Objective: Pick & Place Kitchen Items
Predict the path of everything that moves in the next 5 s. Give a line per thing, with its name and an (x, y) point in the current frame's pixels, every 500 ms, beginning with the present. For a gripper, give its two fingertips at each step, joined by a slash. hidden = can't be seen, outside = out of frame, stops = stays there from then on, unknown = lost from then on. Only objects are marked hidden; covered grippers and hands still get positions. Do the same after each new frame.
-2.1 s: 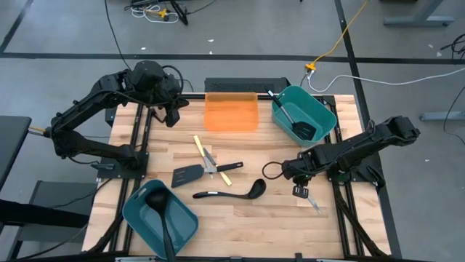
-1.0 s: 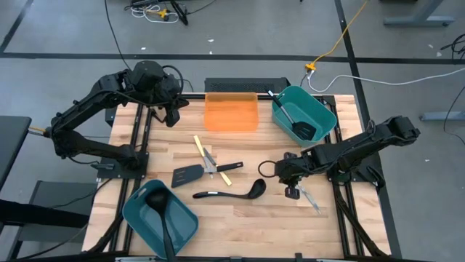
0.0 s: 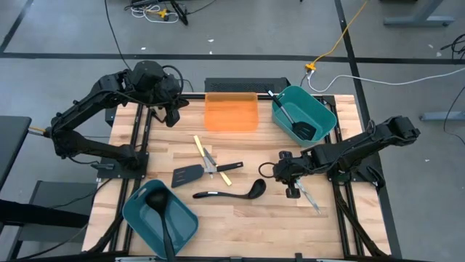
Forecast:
robot's right gripper: (277, 182)/(277, 181) (276, 182)/(275, 181) (274, 180)/(274, 179) (272, 174)/(272, 174) (272, 170)/(272, 170) (284, 157)/(284, 156) (299, 156)/(299, 156) (302, 158)/(302, 157) (305, 162)/(305, 162) (299, 167)/(302, 163) (294, 175)/(300, 168)

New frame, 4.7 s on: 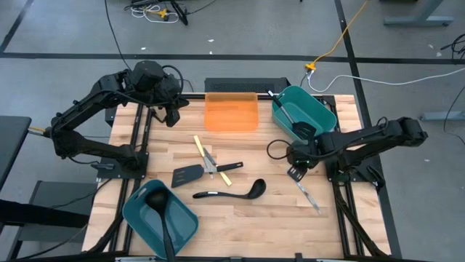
silver table knife with bluish handle: (304, 191) (304, 191) (304, 191) (303, 190) (303, 190) (303, 189) (304, 189) (304, 189) (303, 189) (302, 188) (296, 180)
robot's left gripper: (188, 103)/(189, 104) (188, 103)/(189, 104) (188, 103)/(189, 104) (196, 91)/(196, 92) (201, 74)/(202, 75) stops
robot's right gripper: (296, 170)/(301, 165) (293, 177)/(300, 171) (291, 179)/(298, 172) (289, 180)/(296, 173) (289, 180)/(296, 173) (290, 179)/(293, 175) (291, 178)/(292, 176) (291, 178)/(292, 176) (291, 178)/(292, 176) (288, 177)/(289, 176) (280, 170)/(282, 168)

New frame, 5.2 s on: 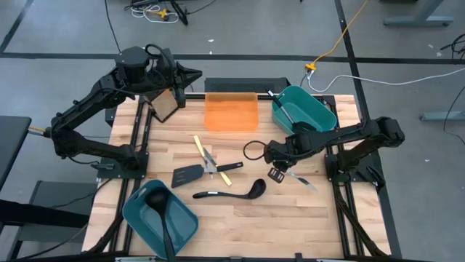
silver table knife with bluish handle: (294, 175) (286, 165) (280, 150) (272, 138) (265, 127) (257, 115) (255, 104) (251, 95) (243, 93) (235, 91) (233, 92)
robot's right gripper: (277, 166)/(278, 164) (269, 157)/(269, 155) (264, 144)/(265, 142) (265, 127)/(266, 125) (252, 115)/(253, 113) (245, 107)/(246, 105) (246, 96)/(248, 94) (240, 85)/(241, 83) (234, 79)/(236, 77) (225, 82)/(226, 80) (222, 80)/(224, 78)

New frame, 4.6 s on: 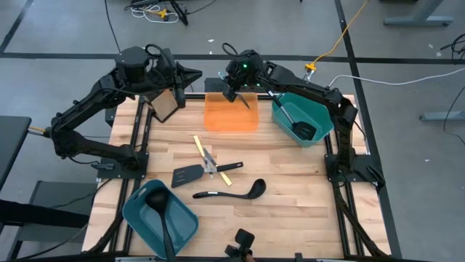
silver table knife with bluish handle: (234, 90) (233, 92) (232, 93) (236, 97) (237, 98) (235, 98) (236, 103) (238, 108) (238, 110) stops
robot's right gripper: (224, 81)/(225, 79) (222, 81)/(223, 79) (223, 83)/(224, 82) (226, 88)/(227, 86) (226, 88)/(227, 86) (225, 90)/(226, 88) (226, 97)/(228, 95) (226, 100)/(227, 99) stops

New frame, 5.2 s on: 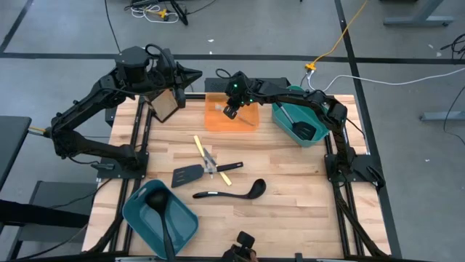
robot's right gripper: (227, 104)/(229, 100) (226, 104)/(230, 99) (226, 99)/(229, 94) (220, 110)/(222, 105) (213, 121)/(214, 116) (209, 129)/(210, 127) (202, 138)/(202, 137) (202, 137)/(202, 137) (215, 137)/(215, 137) (234, 139)/(234, 139) (253, 145)/(253, 145)

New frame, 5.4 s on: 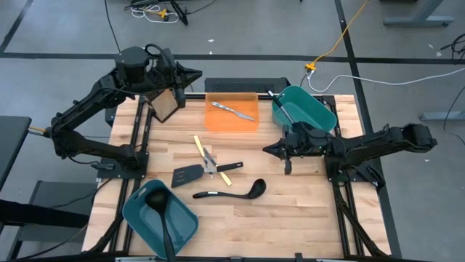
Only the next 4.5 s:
robot's right gripper: (263, 150)/(263, 149) (273, 154)/(273, 154) (279, 156)/(279, 155) (282, 155)/(282, 155) (286, 155)/(286, 155) (289, 156)/(289, 156) stops

